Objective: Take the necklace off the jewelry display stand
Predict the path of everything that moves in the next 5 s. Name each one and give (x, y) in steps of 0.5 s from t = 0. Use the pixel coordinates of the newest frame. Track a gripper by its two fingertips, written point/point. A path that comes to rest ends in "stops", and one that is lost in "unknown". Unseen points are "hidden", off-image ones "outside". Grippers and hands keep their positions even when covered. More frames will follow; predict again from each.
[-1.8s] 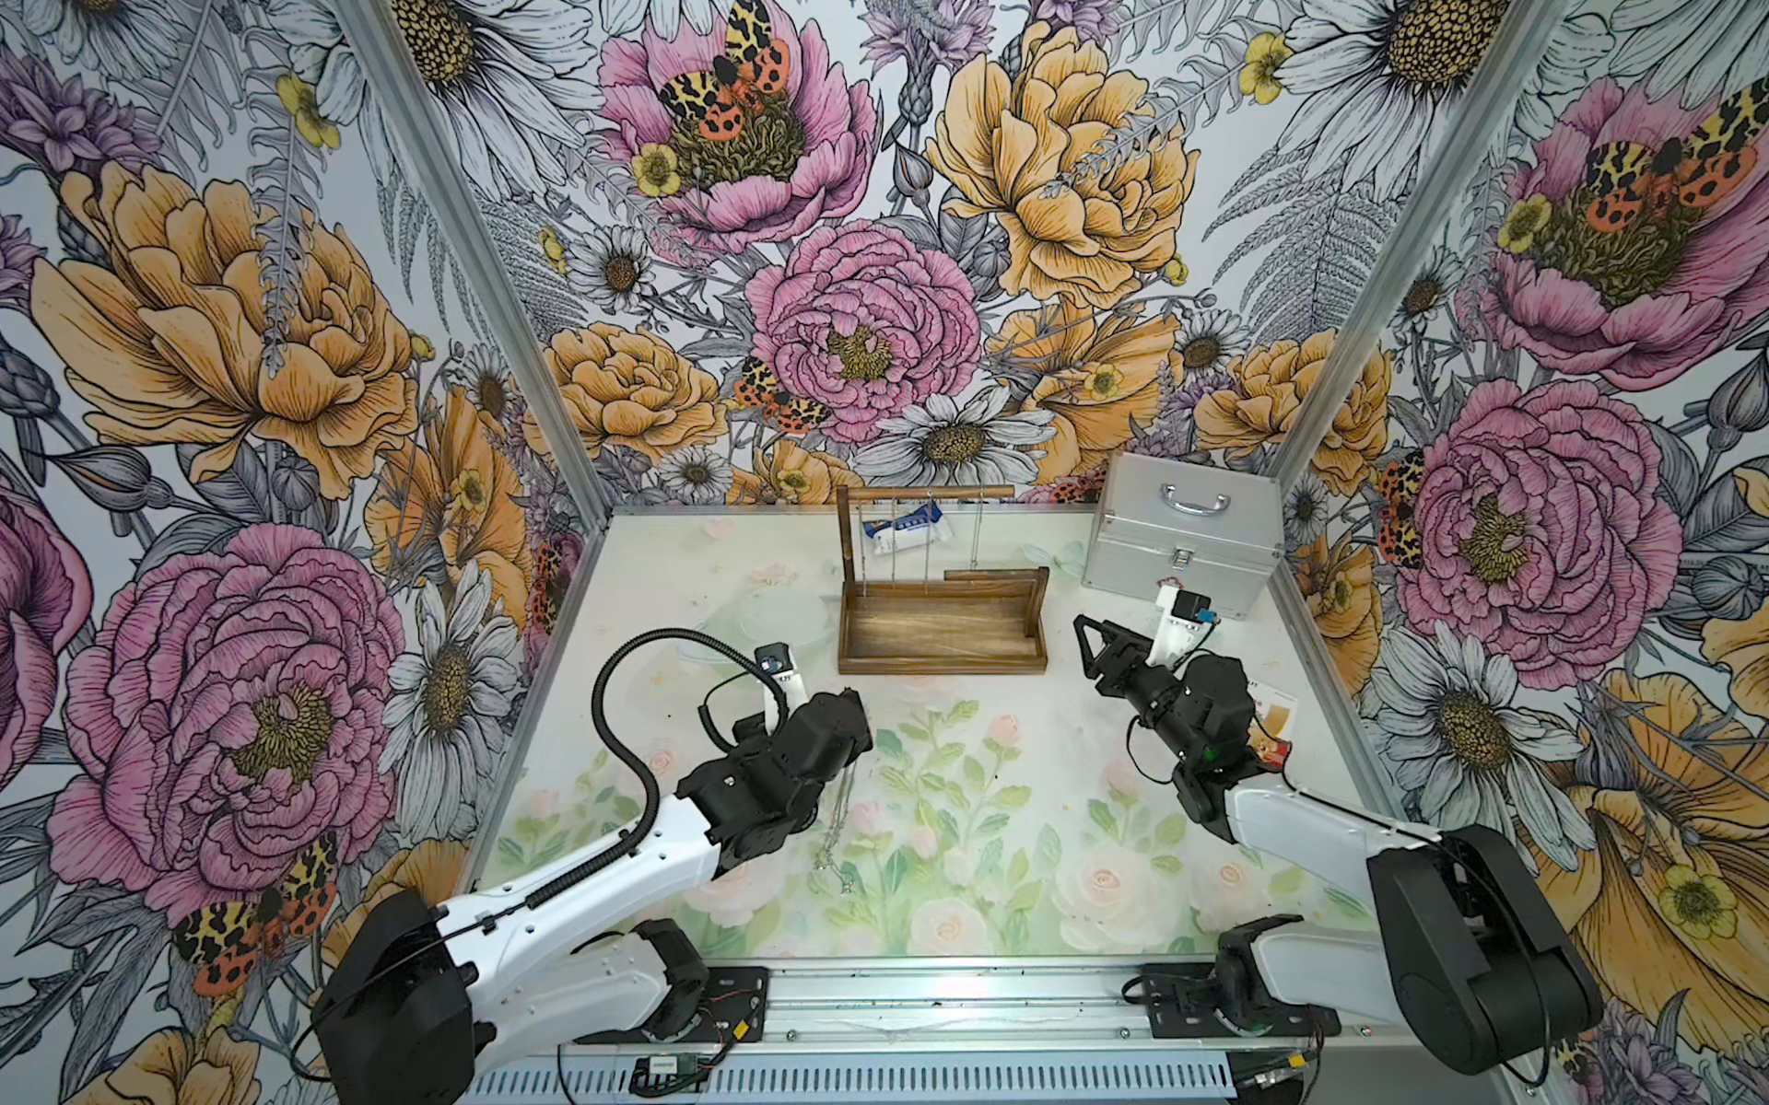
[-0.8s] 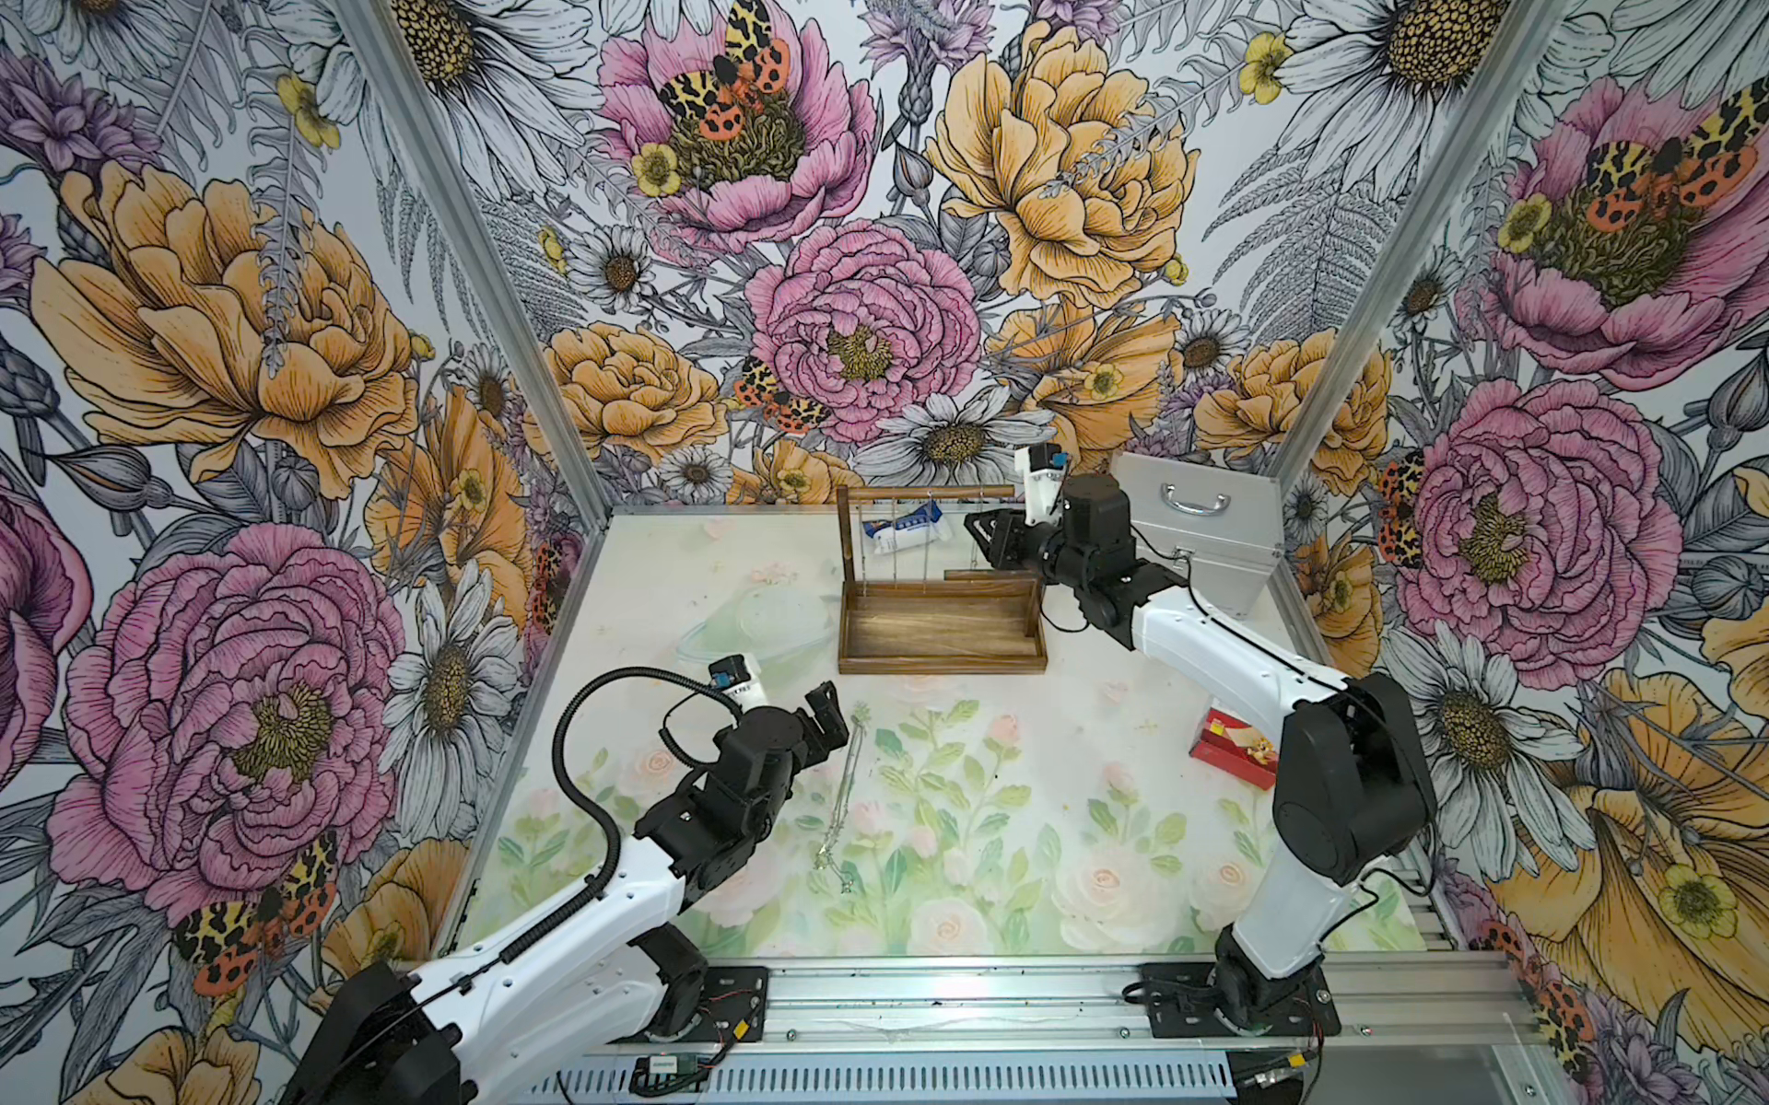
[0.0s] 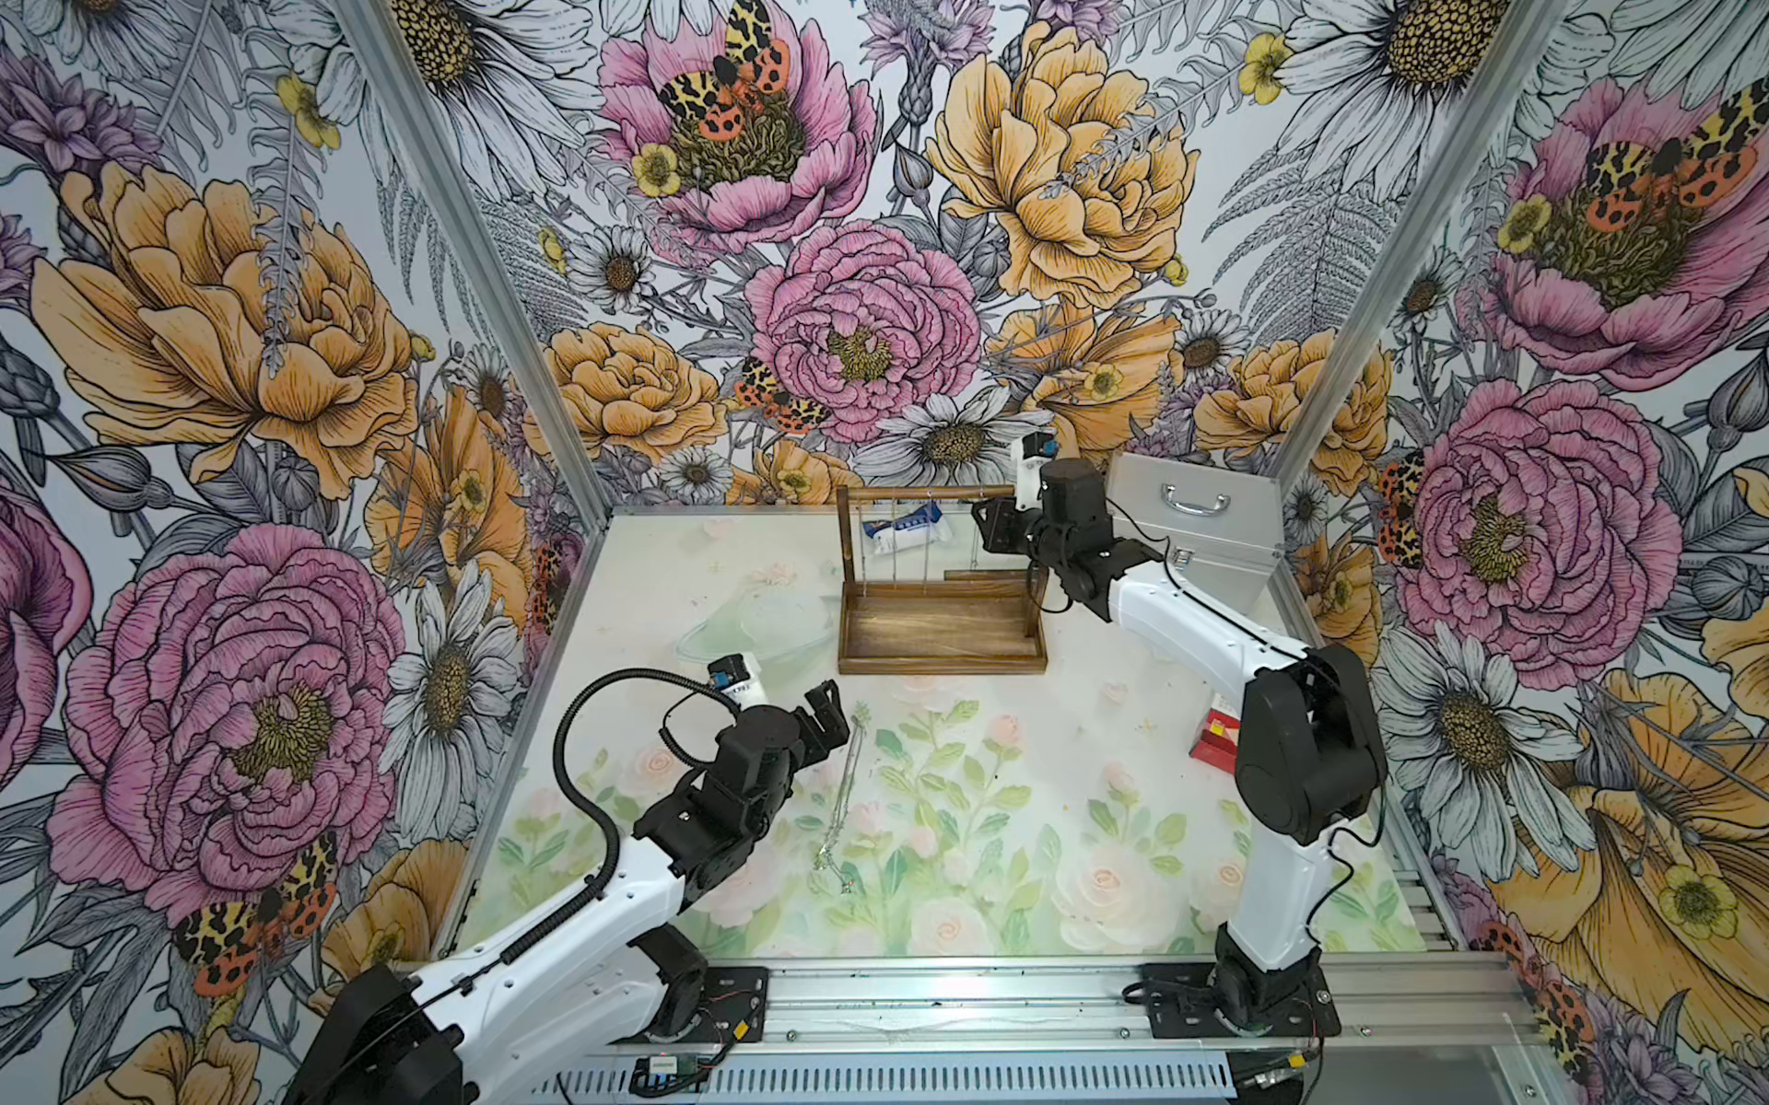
thin chain necklace: (976, 541) (976, 541) (976, 541) (981, 540) (1002, 535) (1025, 533) (1041, 529) (1073, 530) (1063, 562) (1036, 605) (998, 669)
robot's right gripper: (974, 507)/(987, 508) (977, 506)/(984, 506) (980, 502)/(981, 502) (989, 500)/(990, 500) (1014, 492)/(1015, 492) (1037, 490)/(1038, 490) (1054, 480)/(1055, 480) (1082, 463)/(1083, 463) (1096, 492)/(1097, 492) (1057, 545)/(1059, 545) (1001, 626)/(1001, 625)

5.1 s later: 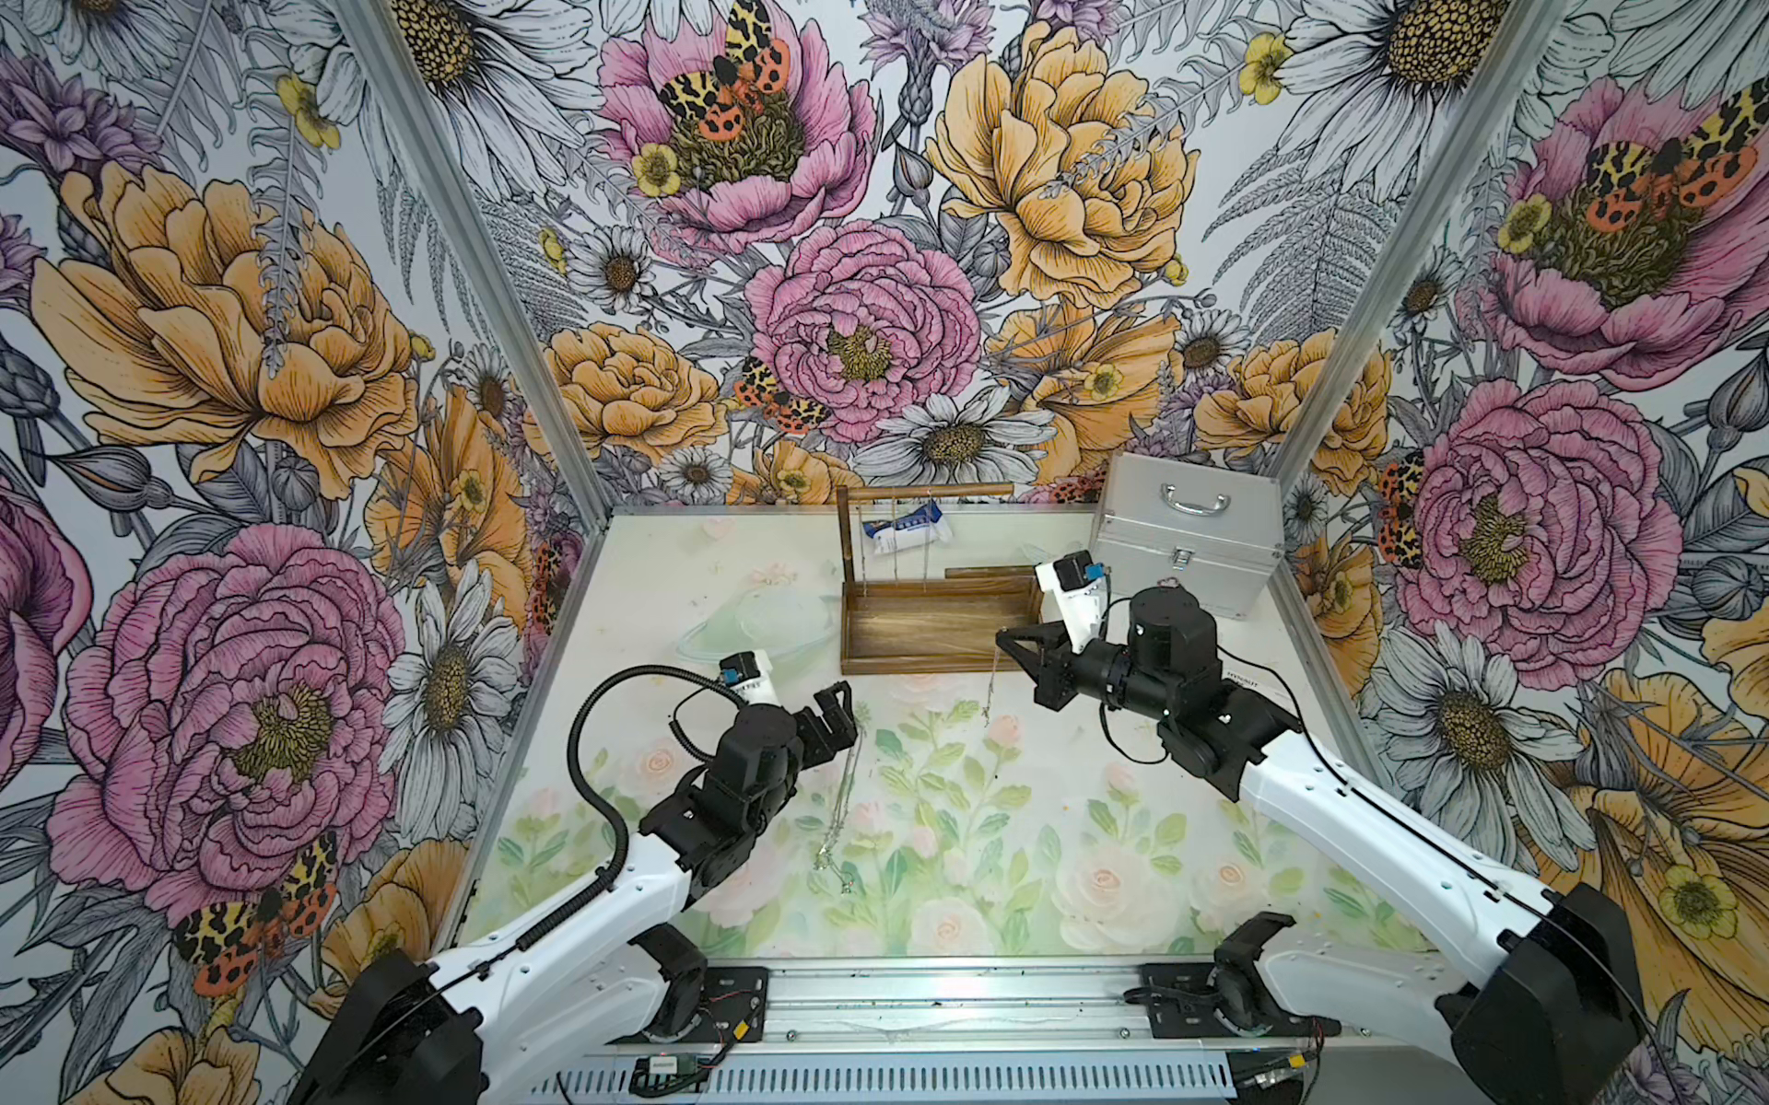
thin chain necklace: (992, 682) (992, 685) (998, 688) (1002, 688) (1006, 688) (1009, 688) (1012, 688) (1005, 698) (966, 744) (920, 813) (897, 855)
robot's left gripper: (786, 709)/(846, 687) (793, 710)/(852, 690) (838, 666)/(904, 669) (930, 653)/(990, 692) (976, 685)/(1022, 722) (996, 678)/(1028, 701) (1027, 696)/(1030, 698) (1023, 717)/(1024, 718) (972, 768)/(973, 768) (914, 854)/(915, 854) (893, 886)/(894, 886)
robot's right gripper: (998, 637)/(999, 636) (1002, 639)/(1002, 639) (1002, 643)/(1003, 643) (1006, 639)/(1007, 639) (1013, 636)/(1014, 635) (1018, 637)/(1019, 636) (1019, 636)/(1020, 636) (1021, 637)/(1022, 636) (983, 668)/(984, 667) (922, 768)/(922, 767) (916, 805)/(917, 804)

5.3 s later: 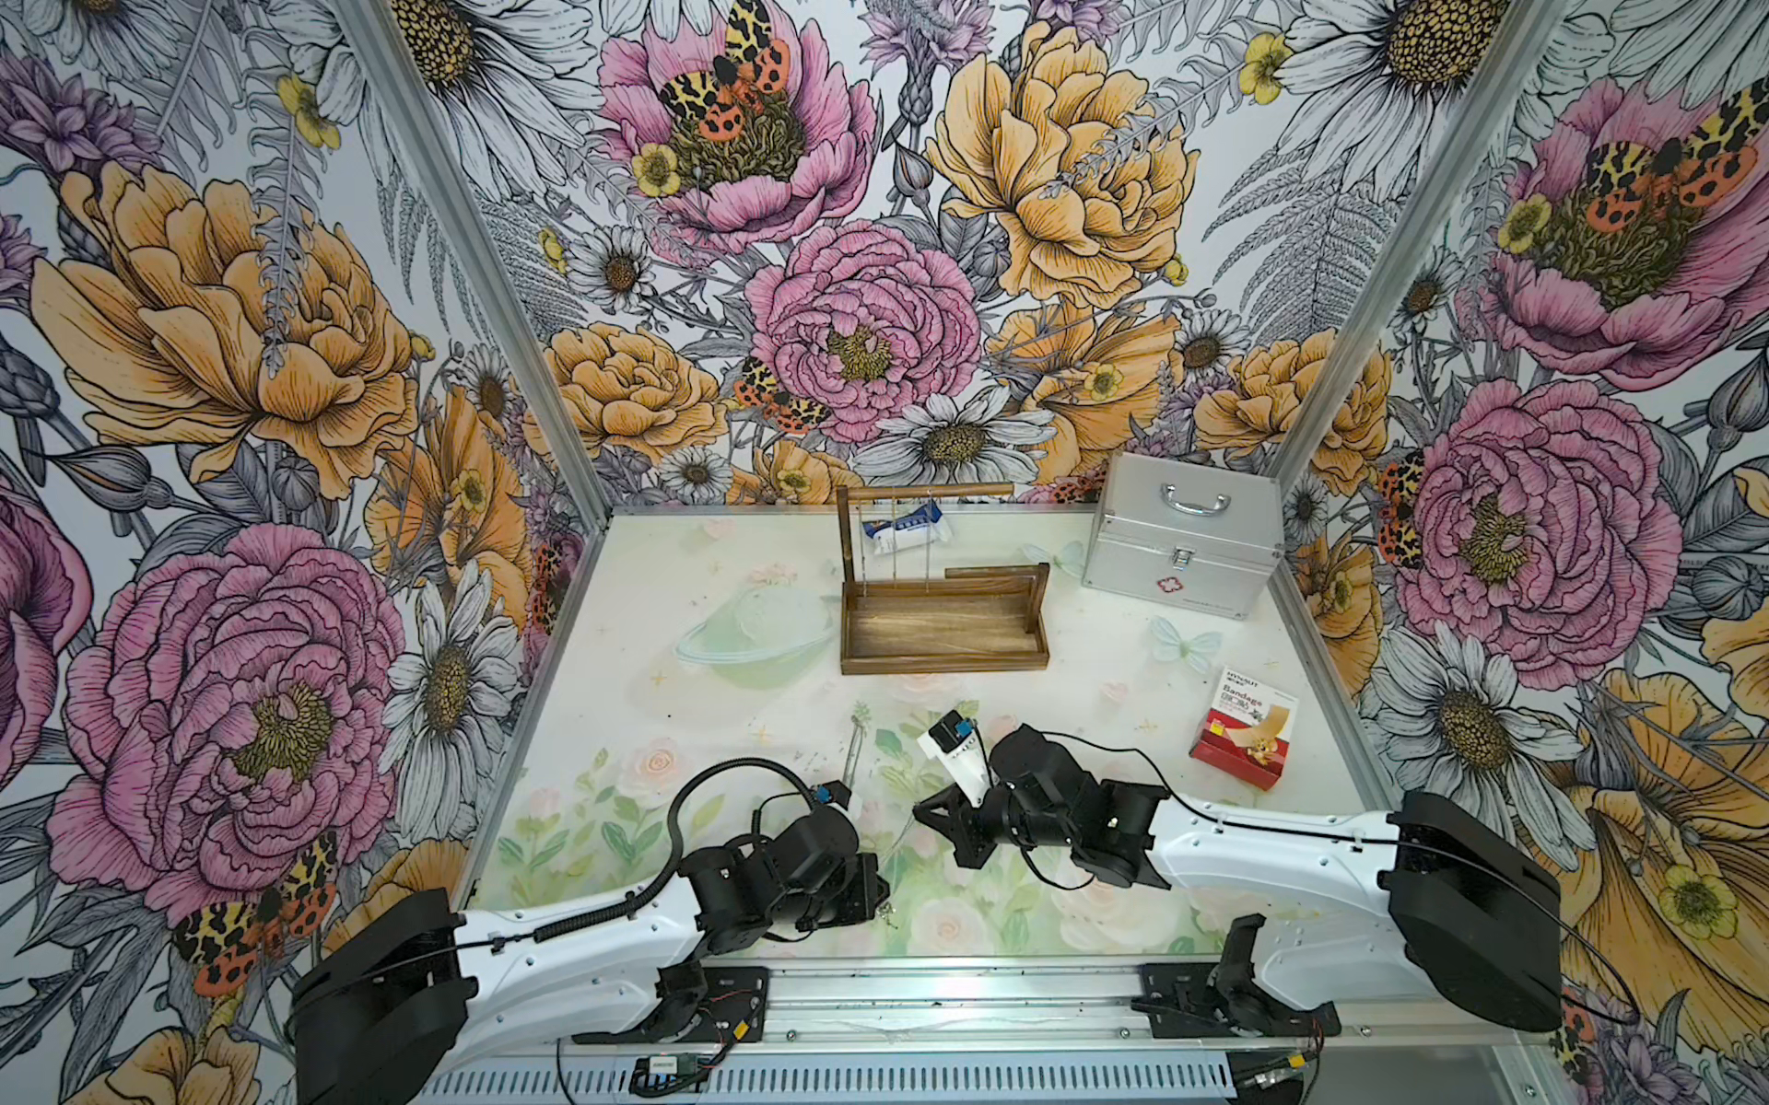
robot's left gripper: (886, 891)/(887, 891) (883, 873)/(892, 871) (887, 860)/(904, 859) (893, 873)/(897, 873) (893, 879)/(897, 879) stops
robot's right gripper: (916, 813)/(917, 812) (910, 804)/(911, 803) (903, 790)/(904, 789) (891, 780)/(892, 780) (897, 772)/(898, 771) (898, 764)/(899, 763) (894, 759)/(895, 758) (894, 756)/(895, 756) (892, 755)/(897, 752) (895, 748)/(904, 744) (895, 732)/(907, 729)

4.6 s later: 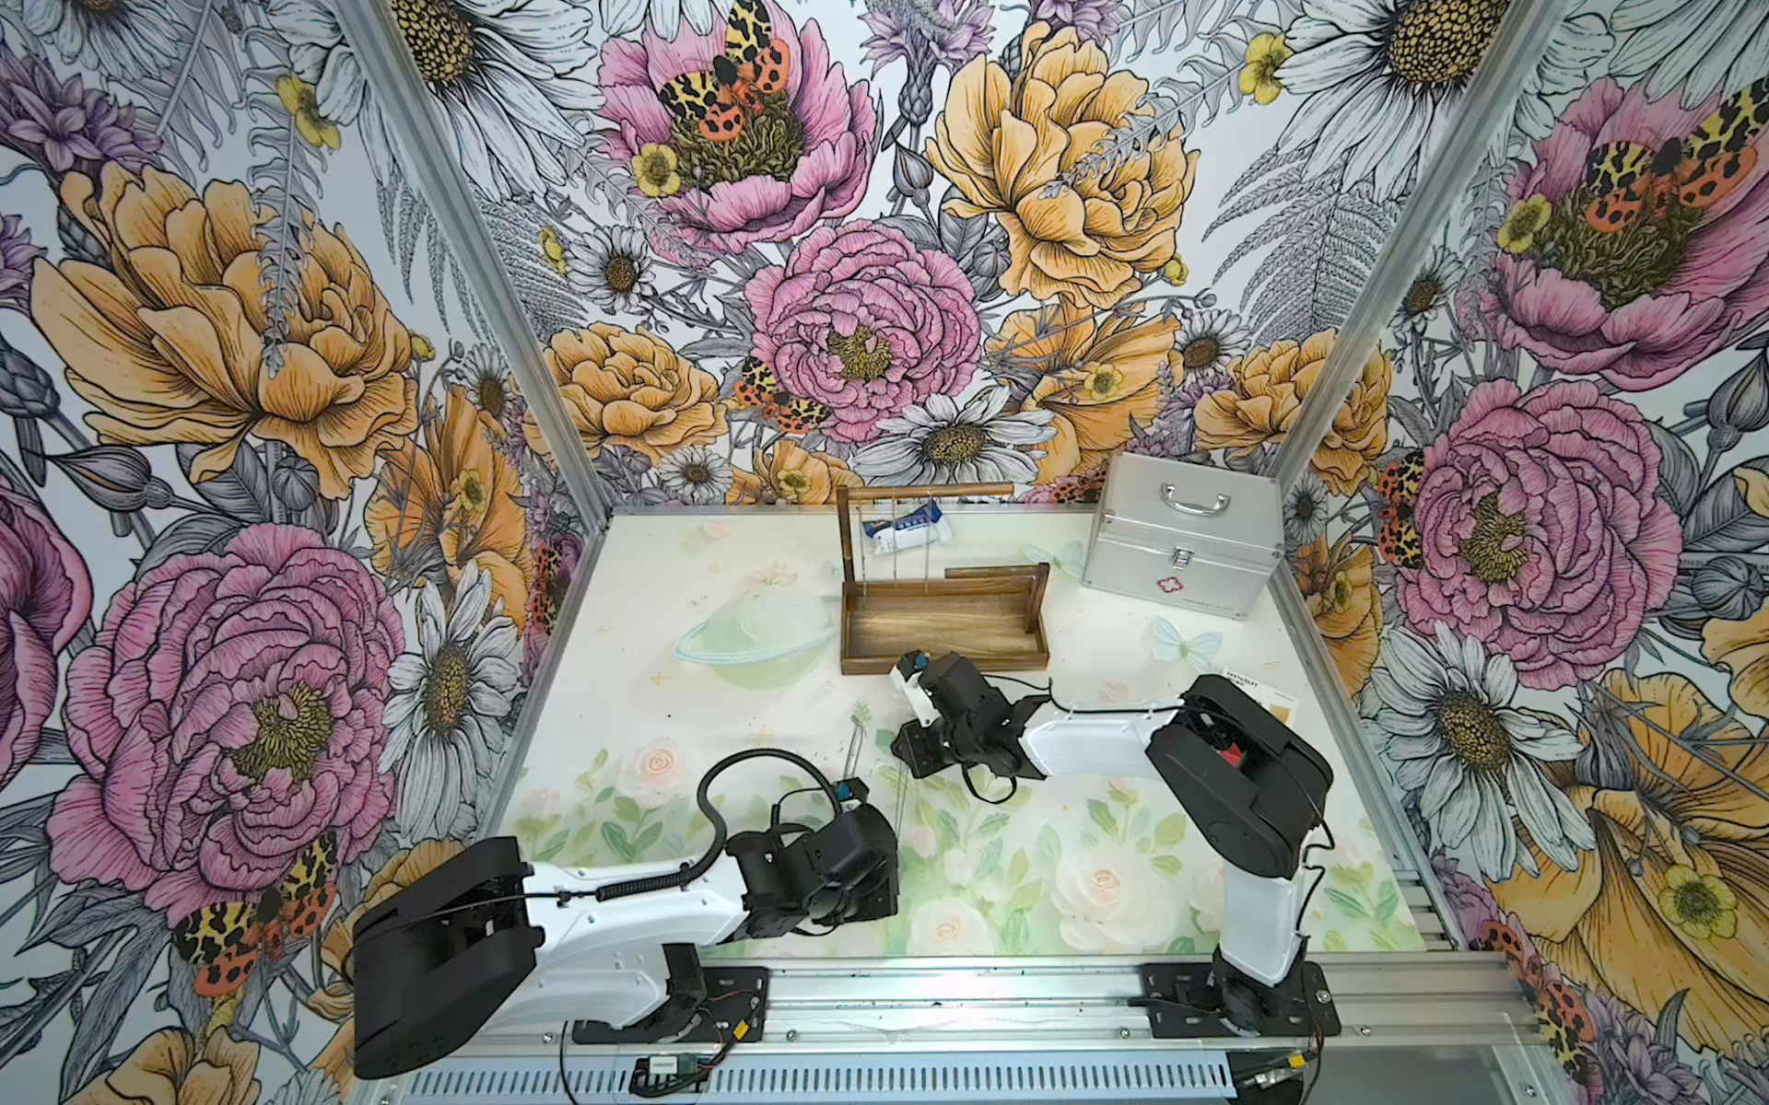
robot's left gripper: (893, 890)/(896, 890) (893, 890)/(897, 889) (881, 885)/(893, 884) (896, 837)/(917, 836) (835, 748)/(897, 740) (793, 724)/(859, 708) stops
robot's right gripper: (895, 747)/(904, 743) (895, 728)/(906, 725) (900, 706)/(912, 703) (934, 706)/(946, 702) (1010, 645)/(1023, 642) (1015, 626)/(1029, 627) (969, 545)/(980, 545) (926, 517)/(940, 517) (924, 509)/(938, 509) stops

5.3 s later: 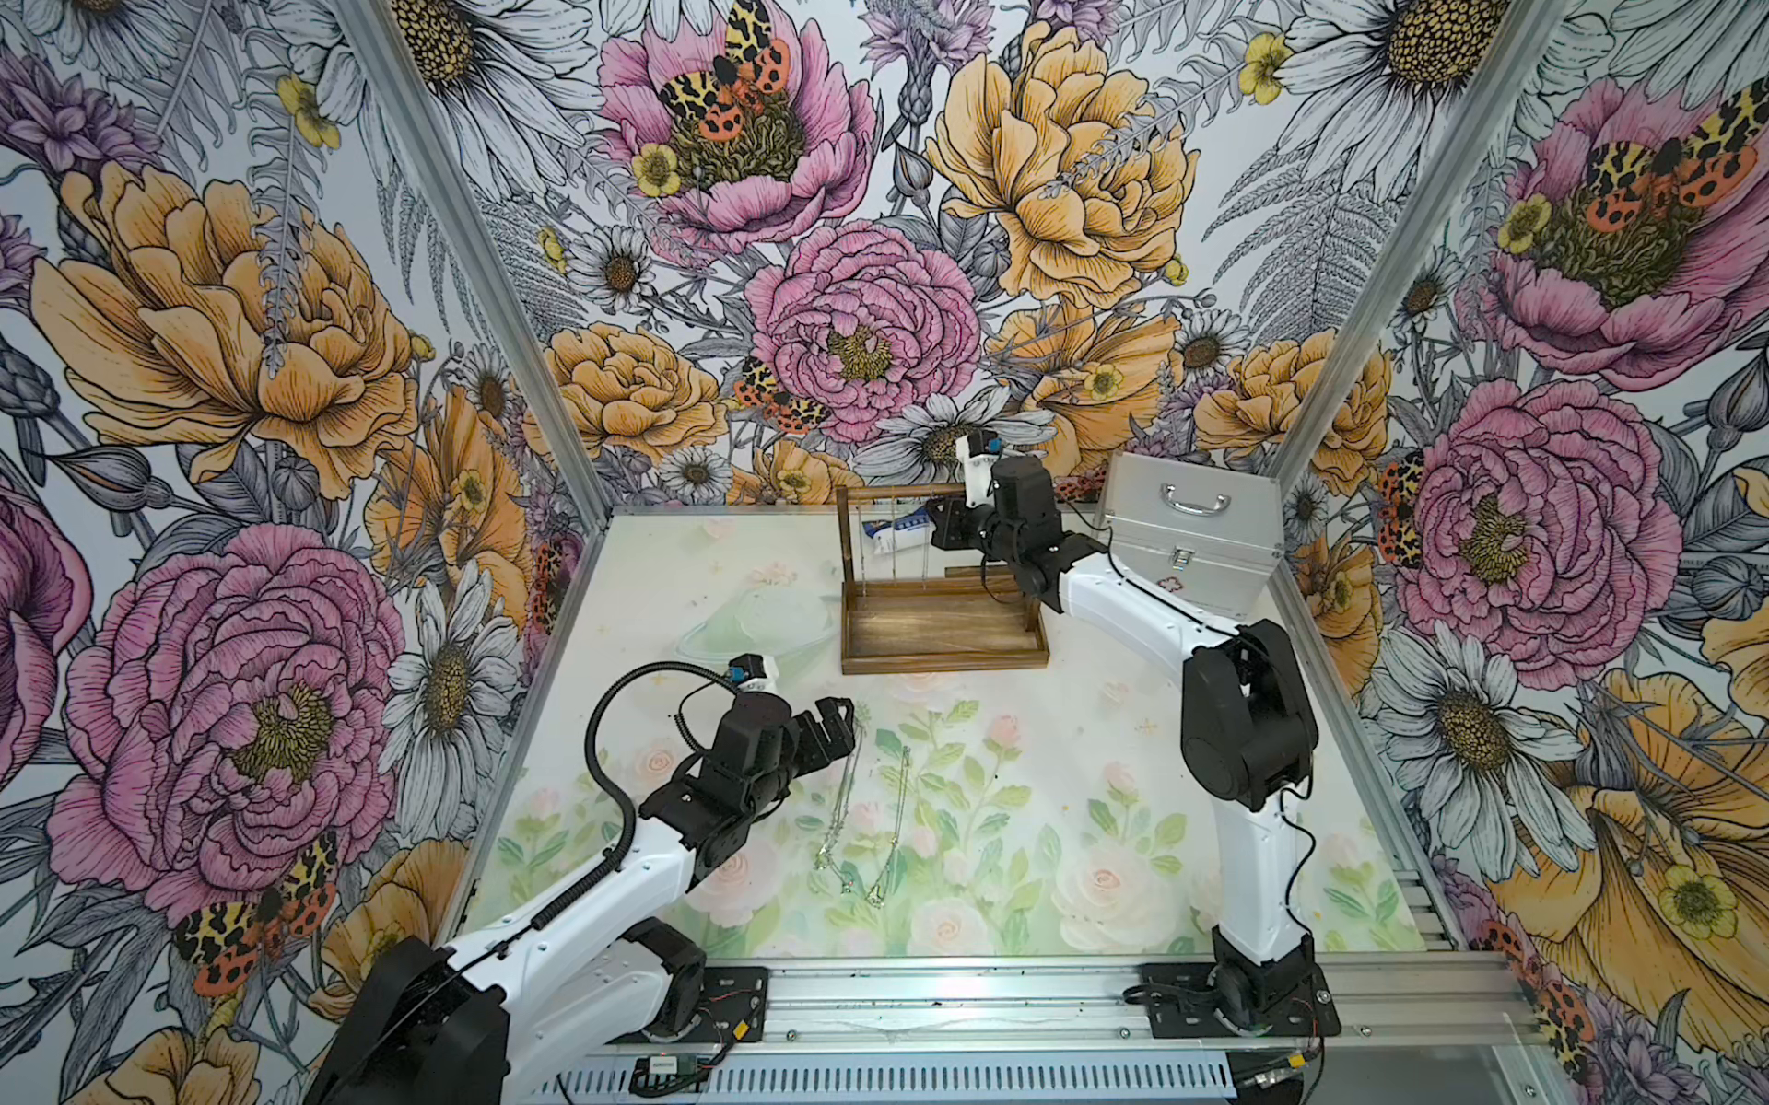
thin chain necklace: (929, 544) (943, 541) (974, 538) (1008, 533) (1047, 526) (1084, 516) (1083, 547) (1072, 628) (1053, 685) (1041, 711) (1036, 722)
robot's left gripper: (792, 727)/(850, 705) (793, 728)/(851, 706) (792, 728)/(850, 706) (792, 729)/(850, 706) (791, 729)/(849, 706) (790, 728)/(848, 704) (812, 719)/(871, 710) (877, 701)/(936, 719) (974, 683)/(1020, 720) (1024, 692)/(1055, 730) (1042, 707)/(1060, 729)
robot's right gripper: (930, 504)/(931, 504) (954, 497)/(955, 497) (987, 491)/(987, 491) (1015, 485)/(1017, 485) (1056, 468)/(1057, 469) (1093, 445)/(1095, 445) (1098, 482)/(1099, 482) (1080, 556)/(1081, 555) (1057, 622)/(1058, 621) (1040, 654)/(1041, 654) (1036, 665)/(1036, 664)

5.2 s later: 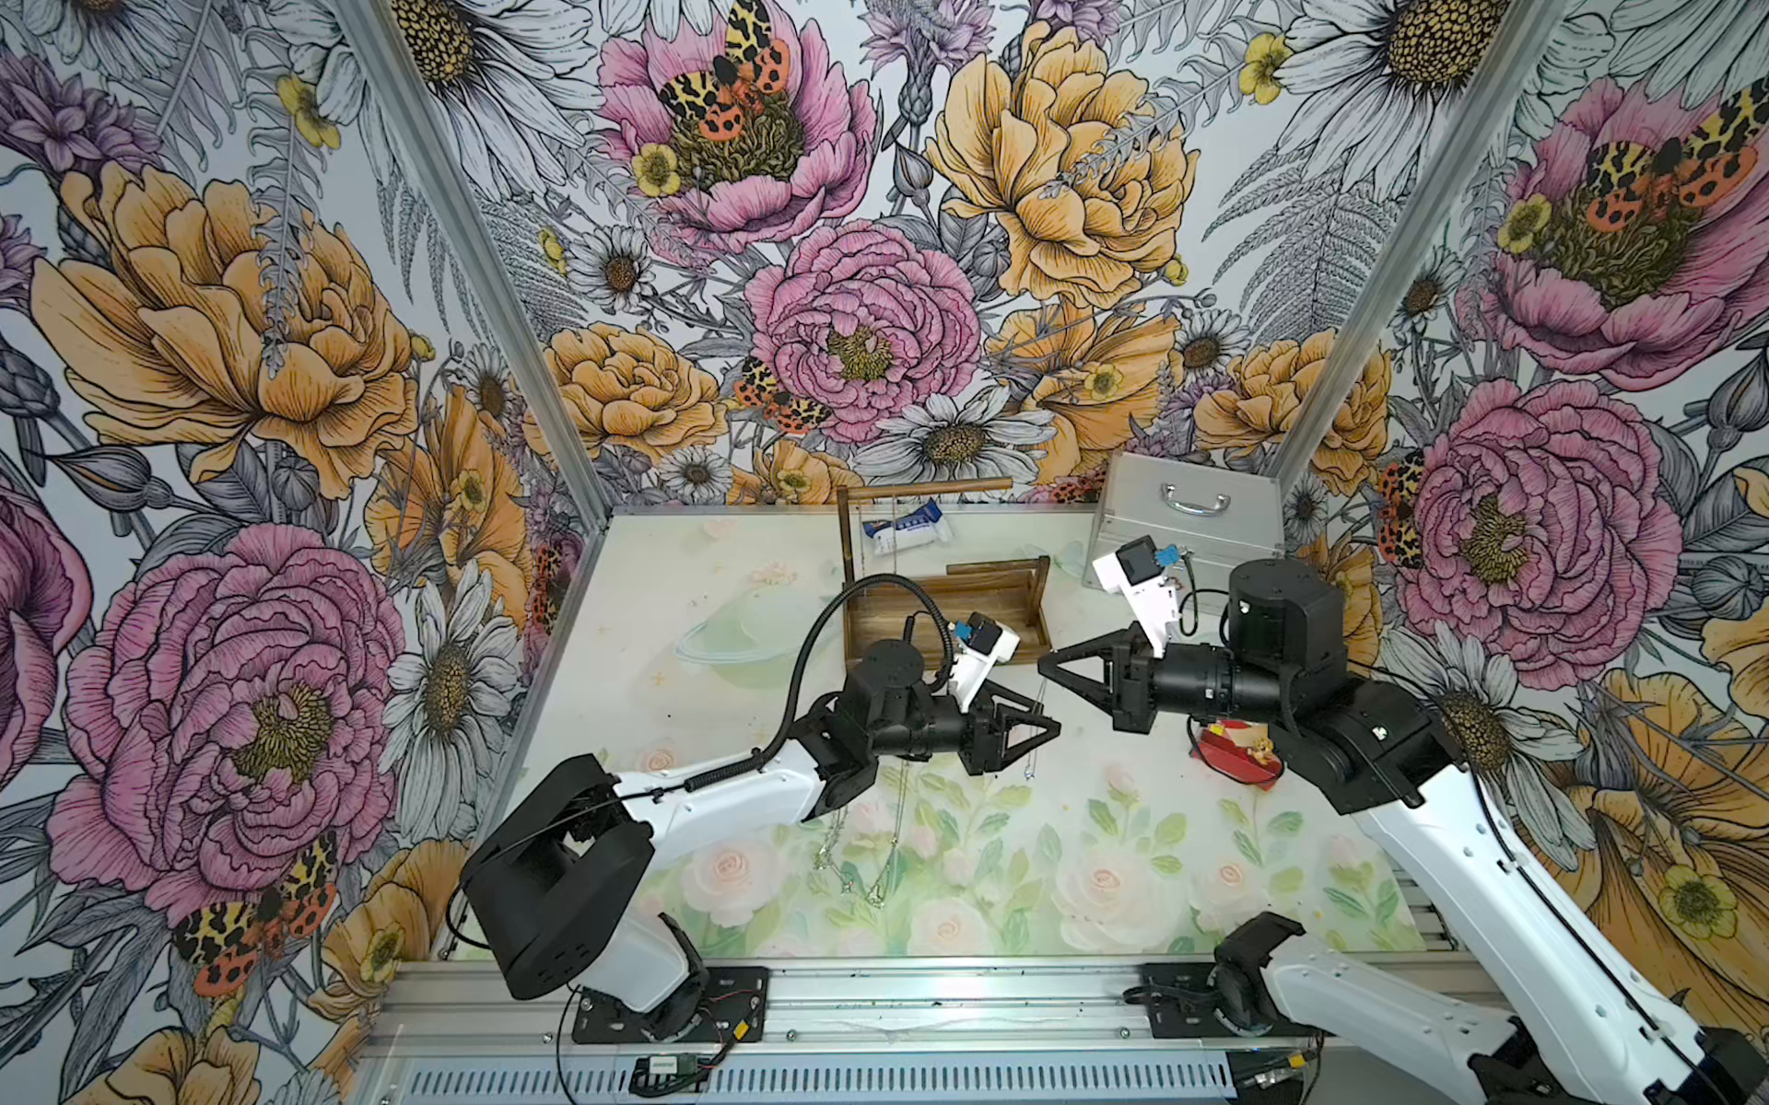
thin chain necklace: (1034, 727) (1032, 733) (1030, 740) (1021, 756) (987, 804) (962, 839) (948, 859) stops
robot's left gripper: (1044, 711)/(1059, 730) (1054, 729)/(1061, 739) (1054, 737)/(1054, 738) (1038, 785)/(1039, 785) (989, 838)/(989, 838) (972, 878)/(973, 878) (949, 892)/(950, 891) (940, 886)/(948, 886) (934, 884)/(957, 885) (922, 880)/(961, 881) (917, 878)/(973, 880)
robot's right gripper: (1038, 665)/(1039, 664) (1040, 667)/(1041, 666) (1040, 668)/(1041, 667) (1033, 694)/(1034, 693) (992, 744)/(992, 743) (968, 779)/(969, 778) (958, 803)/(959, 802) stops

